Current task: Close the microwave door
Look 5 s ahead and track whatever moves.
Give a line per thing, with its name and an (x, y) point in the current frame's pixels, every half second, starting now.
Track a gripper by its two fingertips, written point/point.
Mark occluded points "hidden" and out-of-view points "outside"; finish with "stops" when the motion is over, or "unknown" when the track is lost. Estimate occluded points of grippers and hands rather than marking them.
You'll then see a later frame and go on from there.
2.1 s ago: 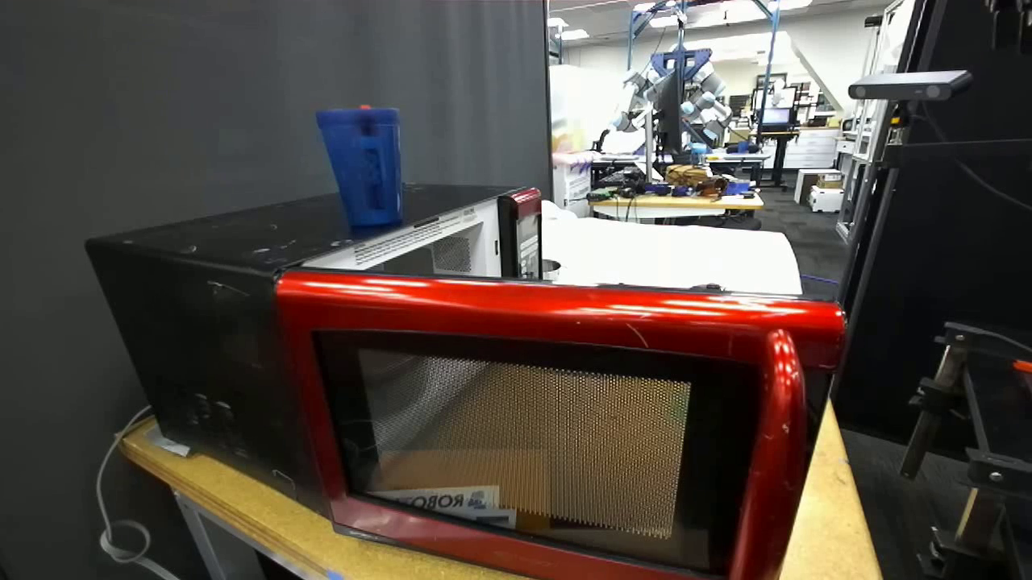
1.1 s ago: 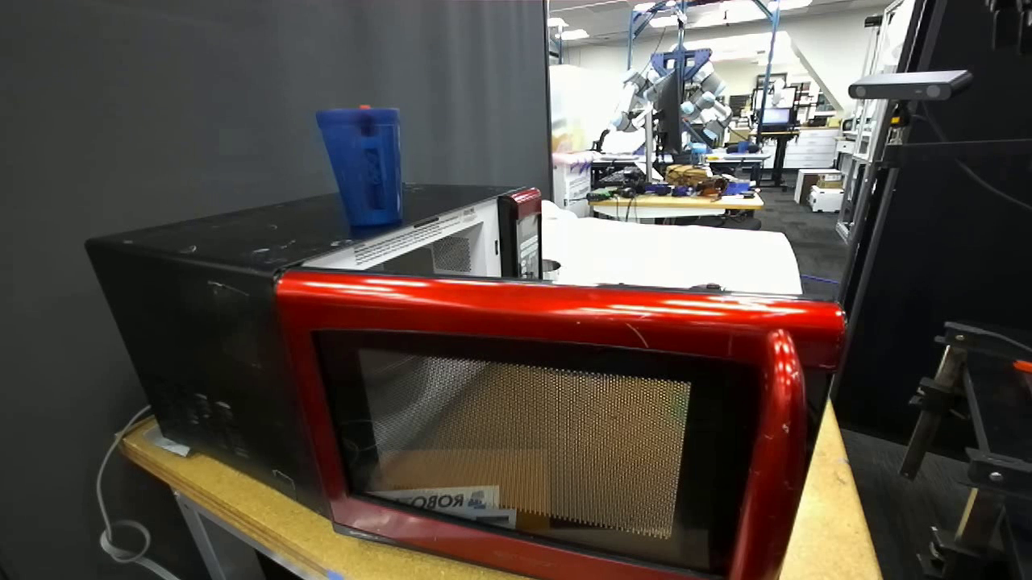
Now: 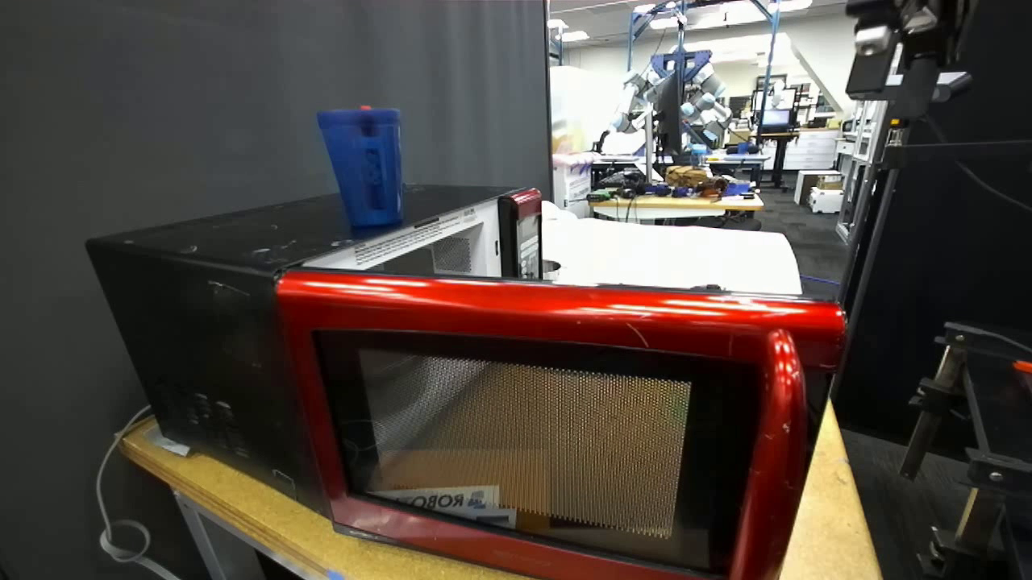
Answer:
red microwave door: (555, 422) (555, 422) (555, 422) (555, 422) (555, 422) (555, 422) (554, 422) (554, 421) (546, 414) (518, 387) (497, 366)
black robot gripper: (864, 97)/(911, 116) (894, 201)/(1004, 200) (801, 198)/(903, 206) (804, 222)/(913, 224) (805, 247)/(935, 243) (754, 293)/(911, 295) (709, 344)/(859, 353) (724, 382)/(829, 390) (745, 397)/(799, 401) (716, 336)/(751, 333) (674, 284)/(695, 282)

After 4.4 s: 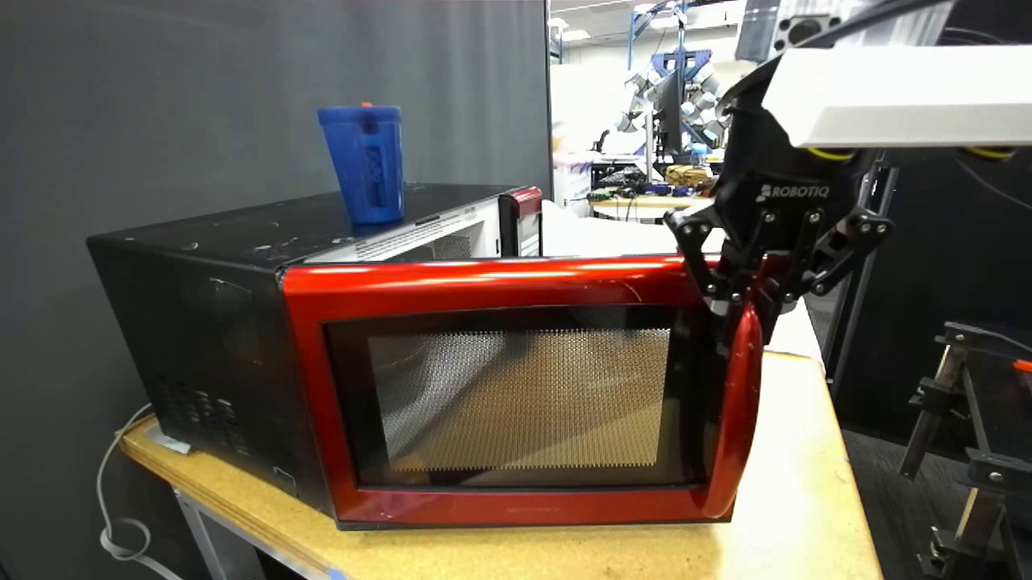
red microwave door: (522, 392) (501, 370) (477, 353) (458, 346) (448, 342) stops
black robot gripper: (724, 346)/(763, 343) (682, 294)/(706, 292) (626, 261)/(643, 260) (581, 247)/(594, 243) (558, 235)/(572, 221) (548, 174)/(572, 177) (596, 168)/(636, 173) (640, 218)/(701, 222) (640, 245)/(705, 248) (624, 250)/(683, 252) (607, 246)/(658, 243)

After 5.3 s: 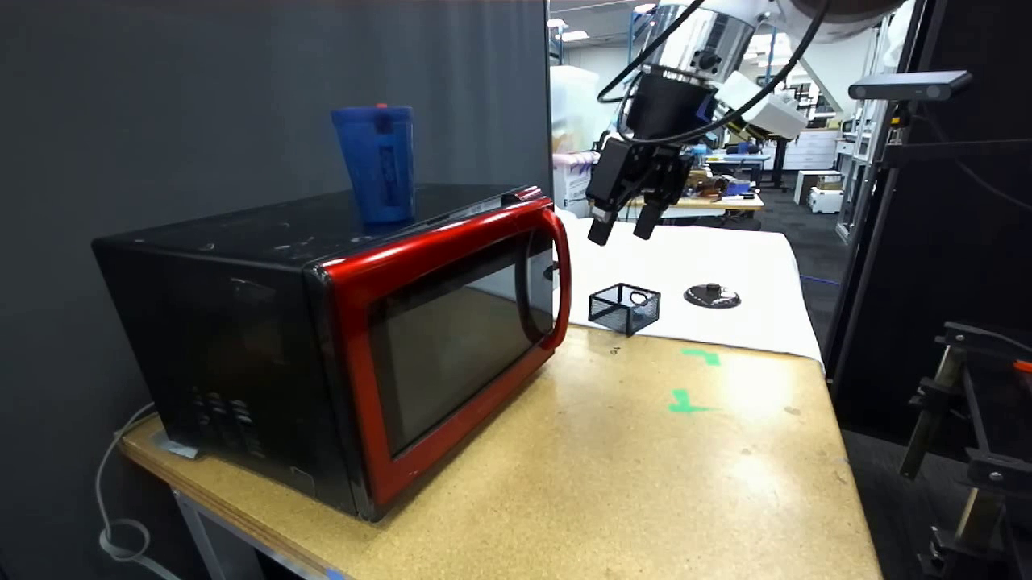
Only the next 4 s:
red microwave door: (442, 340) (442, 340) (442, 340) (441, 340) (431, 338) (426, 338) stops
black robot gripper: (597, 243)/(642, 237) (572, 249)/(599, 241) (553, 248)/(560, 245) (530, 252)/(537, 249) (500, 234)/(506, 230) (495, 234)/(502, 230) (487, 229)/(494, 226) (511, 221)/(518, 220) (561, 217)/(568, 217)

